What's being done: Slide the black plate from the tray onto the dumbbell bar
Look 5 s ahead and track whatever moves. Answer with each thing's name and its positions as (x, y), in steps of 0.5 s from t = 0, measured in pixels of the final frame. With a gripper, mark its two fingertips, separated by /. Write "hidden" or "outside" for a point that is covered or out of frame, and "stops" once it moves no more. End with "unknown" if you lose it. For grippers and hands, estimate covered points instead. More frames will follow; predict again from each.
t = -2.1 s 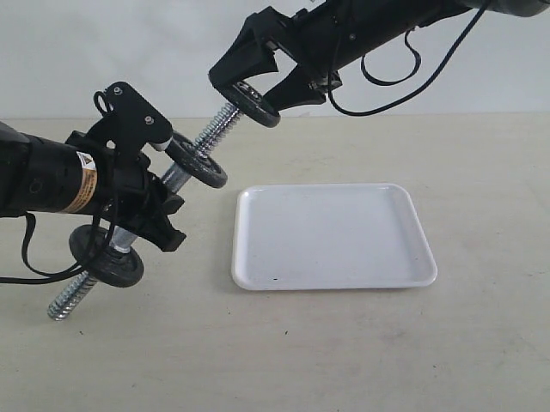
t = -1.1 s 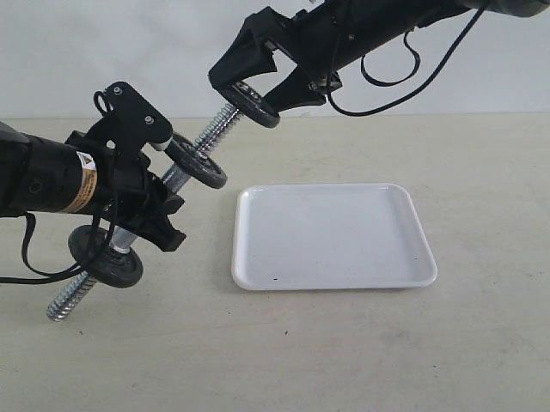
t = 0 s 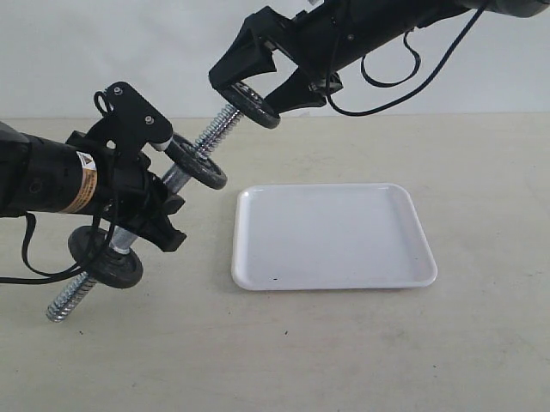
black weight plate: (250, 103) (230, 135) (216, 154) (212, 151) (211, 152) (210, 152) (199, 148) (182, 147) (168, 151) (154, 155) (144, 154)
chrome dumbbell bar with plates: (149, 210) (164, 209) (162, 210) (160, 209) (158, 209) (157, 209) (147, 208) (132, 210) (125, 220) (117, 231) (115, 235)
robot's left gripper: (169, 182)/(183, 195) (178, 184)/(192, 198) (179, 186)/(192, 200) (176, 185)/(190, 198) (176, 182)/(190, 196) (174, 183)/(189, 196) (169, 180)/(184, 193) (146, 178)/(163, 190) (129, 179)/(148, 188) (106, 196)/(127, 200) (118, 203)/(139, 205)
robot's right gripper: (211, 86)/(256, 112) (195, 96)/(247, 126) (191, 91)/(243, 124) (209, 100)/(236, 117) (227, 103)/(239, 110) (207, 83)/(250, 114) (217, 79)/(259, 111) (279, 67)/(302, 89) (319, 109)/(319, 109) (346, 132)/(346, 132) (329, 151)/(329, 151)

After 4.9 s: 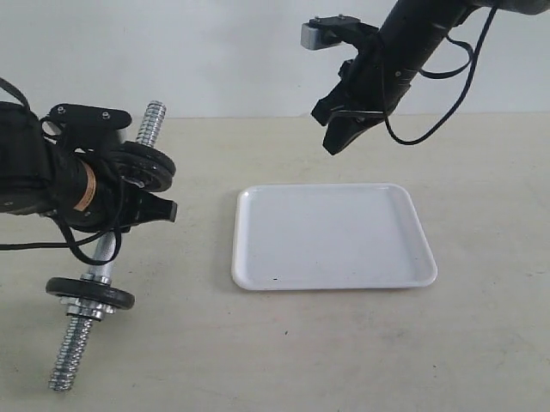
black weight plate: (143, 159) (157, 152) (176, 169) (186, 179) (191, 179) (198, 179) (205, 179) (207, 179) (207, 179) (223, 179) (228, 179)
chrome dumbbell bar with plates: (111, 239) (133, 230) (152, 240) (163, 243) (169, 242) (175, 239) (181, 239) (183, 239) (183, 239) (201, 238) (213, 239)
robot's left gripper: (115, 209)/(136, 211) (132, 207)/(153, 208) (157, 209)/(176, 210) (170, 220)/(189, 218) (176, 218)/(194, 216) (183, 216)/(200, 214) (192, 215)/(210, 213) (193, 215)/(210, 213) (193, 215)/(210, 213) (208, 180)/(231, 177) (208, 180)/(231, 177)

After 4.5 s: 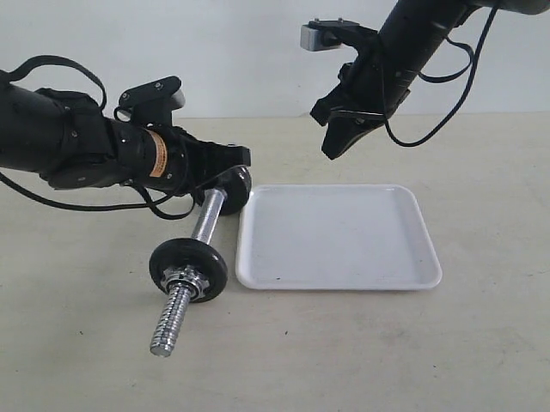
chrome dumbbell bar with plates: (201, 238) (213, 239) stops
robot's left gripper: (208, 180)/(231, 177) (208, 180)/(231, 177) (179, 152)/(204, 150) (149, 104)/(153, 105) (122, 104)/(126, 105) outside outside outside outside outside (21, 320)/(24, 324)
robot's right gripper: (328, 156)/(328, 156) (328, 156)/(328, 156) (329, 156)/(329, 156) (333, 151)/(333, 151) (355, 43)/(355, 43) (420, 31)/(420, 31) (538, 33)/(538, 33) outside outside outside outside

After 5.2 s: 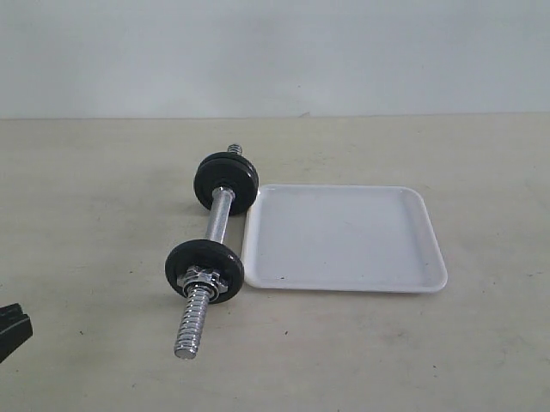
robot's left gripper: (25, 324)/(28, 328) outside outside outside outside outside outside outside outside outside outside

